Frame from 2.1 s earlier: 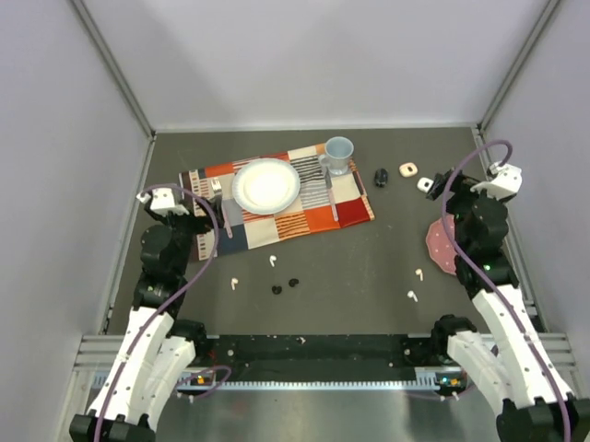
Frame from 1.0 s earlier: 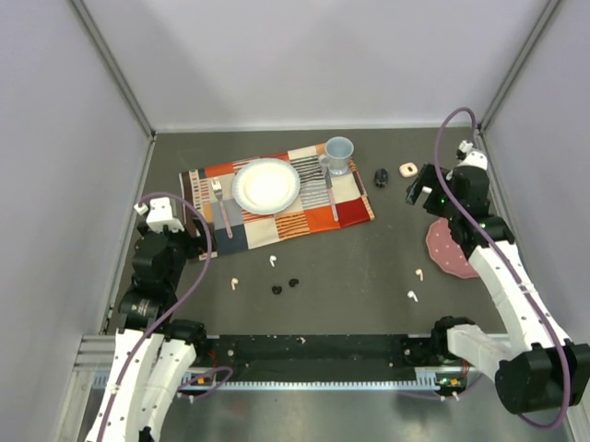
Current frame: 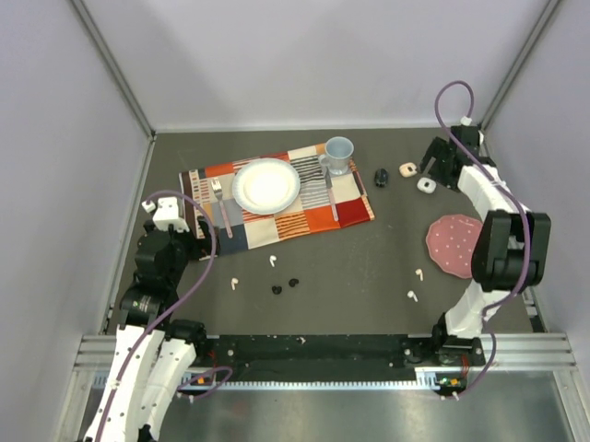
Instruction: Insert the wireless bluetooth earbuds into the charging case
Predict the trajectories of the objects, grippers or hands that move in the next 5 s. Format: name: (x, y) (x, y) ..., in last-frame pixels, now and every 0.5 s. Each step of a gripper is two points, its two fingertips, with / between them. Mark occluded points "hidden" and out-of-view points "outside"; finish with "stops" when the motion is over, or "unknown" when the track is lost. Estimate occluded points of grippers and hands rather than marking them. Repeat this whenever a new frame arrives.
white charging case: (426, 185) (426, 185) (426, 185) (426, 185) hidden hidden (426, 185) (426, 185) (425, 185) (421, 186) (410, 187)
robot's right gripper: (420, 172)/(444, 184) (417, 177)/(440, 189) (419, 180)/(440, 192) (417, 184)/(435, 194) (408, 190)/(428, 199) (412, 180)/(436, 184) (418, 179)/(442, 172) (417, 179)/(430, 169) (419, 192)/(431, 181) (420, 193)/(428, 185) (410, 197)/(418, 190)

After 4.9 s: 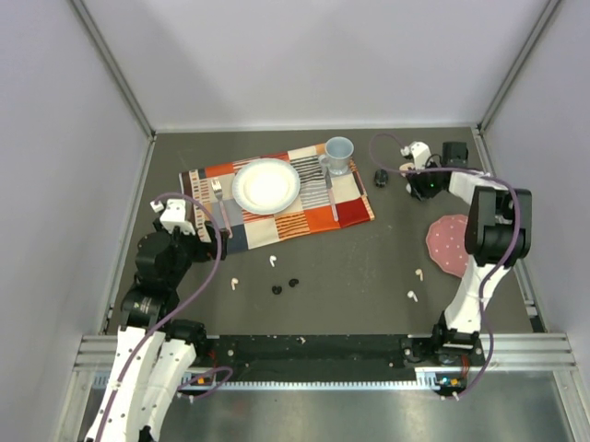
white charging case: (414, 187) (376, 183) (331, 239) (309, 247) (304, 246) (303, 247) (303, 247) (304, 246) (297, 245) (282, 246) (278, 246)
robot's left gripper: (194, 229)/(226, 231) (212, 229)/(241, 235) (249, 232)/(265, 238) (278, 252)/(292, 260) (290, 248)/(305, 254) (299, 246)/(306, 250) (300, 248)/(309, 253) (304, 249)/(308, 252) (298, 249)/(303, 253) (275, 242)/(280, 248) (277, 244)/(282, 252)
robot's right gripper: (412, 194)/(420, 187) (378, 192)/(386, 181) (330, 248)/(332, 232) (314, 256)/(317, 241) (305, 255)/(309, 240) (304, 257)/(308, 242) (304, 258)/(309, 243) (305, 256)/(310, 241) (305, 264)/(319, 228) (314, 224)/(341, 203) (287, 246)/(301, 252)

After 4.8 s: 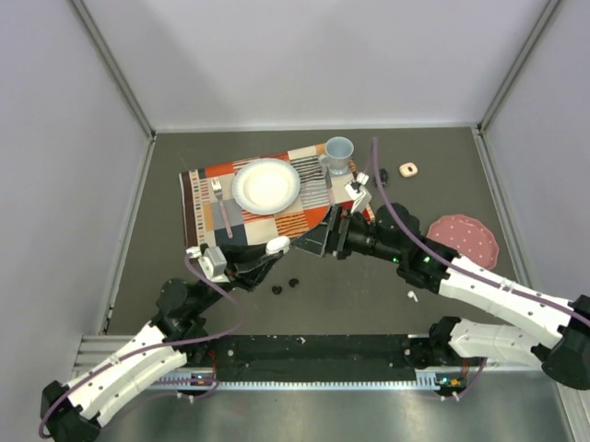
white charging case: (277, 246) (278, 246) (278, 247) (278, 247) (278, 247) (277, 249) (273, 249) (278, 255) (283, 261) (282, 263) (284, 267)
robot's left gripper: (277, 244)/(281, 252) (278, 245)/(283, 252) (277, 244)/(282, 252) (278, 244)/(282, 252) (278, 243)/(282, 251) (281, 244)/(286, 252) (278, 245)/(283, 252) (282, 254)/(286, 262) (287, 260)/(290, 268) stops
robot's right gripper: (291, 242)/(308, 242) (281, 236)/(288, 249) (279, 236)/(284, 248) (278, 239)/(280, 247) (278, 239)/(280, 247) (277, 242)/(280, 249) (279, 242)/(292, 249) (288, 257)/(308, 243) (290, 266)/(310, 249) stops

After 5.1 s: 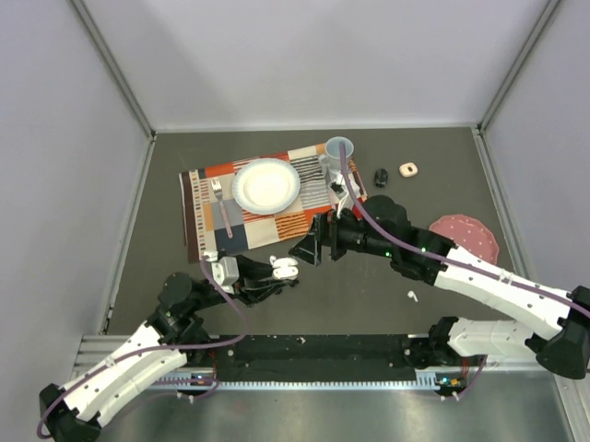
white charging case: (285, 269) (283, 268) (273, 260) (269, 259) (266, 259) stops
robot's left gripper: (289, 270)/(291, 279) (287, 269)/(289, 278) (272, 260)/(275, 269) stops
robot's right gripper: (289, 250)/(309, 239) (299, 231)/(322, 221) (375, 230)/(406, 234) (385, 267)/(415, 276) (397, 278)/(426, 293) (392, 276)/(420, 290) (389, 277)/(416, 291) (389, 278)/(414, 294) (396, 283)/(421, 299) (392, 283)/(418, 296) (387, 280)/(412, 293)

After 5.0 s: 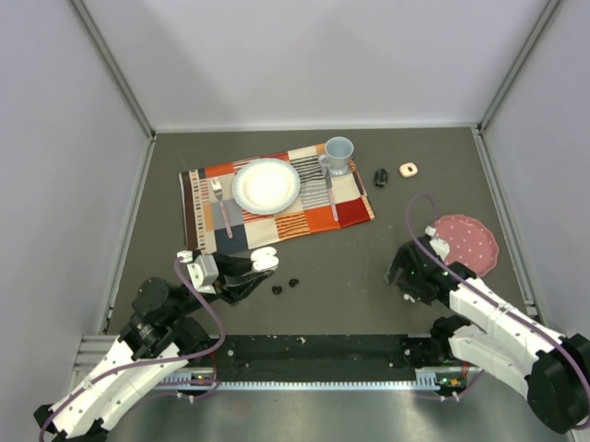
white earbud: (408, 298) (405, 300) (405, 302) (406, 302) (406, 302) (405, 302) (404, 302) (404, 301) (403, 300) (399, 293) (392, 283)
robot's right gripper: (387, 280)/(412, 293) (385, 282)/(410, 296) (387, 288)/(409, 301) (395, 293)/(411, 300) (399, 295)/(410, 300) (399, 295)/(409, 299) (401, 295)/(407, 298) (401, 294)/(408, 297) (403, 294)/(407, 296) (396, 283)/(399, 285) (382, 267)/(394, 271)

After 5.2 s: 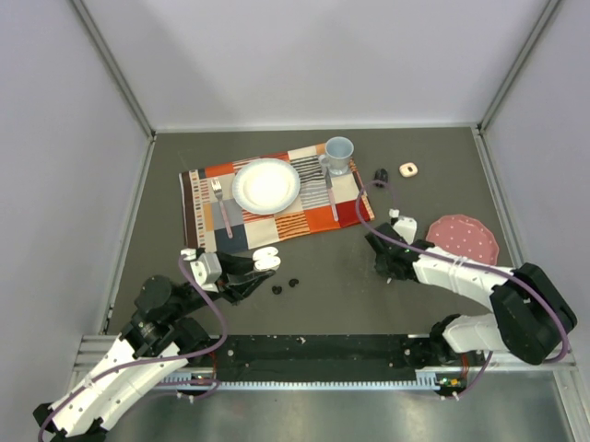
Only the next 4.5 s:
robot's right gripper: (381, 268)/(393, 270) (382, 268)/(393, 270) (387, 271)/(396, 273) (389, 271)/(394, 272) (389, 271)/(396, 273) (390, 272)/(397, 274) (389, 272)/(397, 274) (391, 273)/(395, 274) (382, 265)/(386, 265) (354, 224)/(358, 223)

